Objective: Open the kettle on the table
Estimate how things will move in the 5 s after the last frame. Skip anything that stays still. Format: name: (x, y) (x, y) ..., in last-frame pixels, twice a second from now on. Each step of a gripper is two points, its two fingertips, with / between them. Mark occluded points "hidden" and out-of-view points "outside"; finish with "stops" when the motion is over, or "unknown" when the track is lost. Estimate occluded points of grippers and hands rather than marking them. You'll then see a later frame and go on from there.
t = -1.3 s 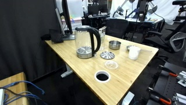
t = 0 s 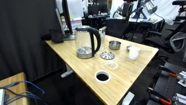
black robot gripper: (124, 22)/(125, 22) (122, 22)/(124, 22) (119, 23)/(120, 23) (109, 26)/(111, 25) (101, 26)/(103, 25) (100, 26)/(102, 25) (100, 28)/(102, 27) (99, 30)/(101, 29) (99, 34)/(101, 33) (99, 33)/(101, 32) (98, 31)/(100, 30)

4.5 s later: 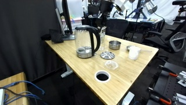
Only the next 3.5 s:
black and silver kettle lid: (83, 27) (83, 27) (83, 28) (83, 28) (83, 28) (83, 28) (86, 17) (86, 17)
black robot gripper: (99, 33)/(101, 32) (98, 30)/(100, 30) (98, 29)/(100, 28) (98, 30)/(100, 29) (99, 31)/(101, 30) (99, 31)/(101, 31) (101, 40)/(103, 39) (102, 42)/(104, 41)

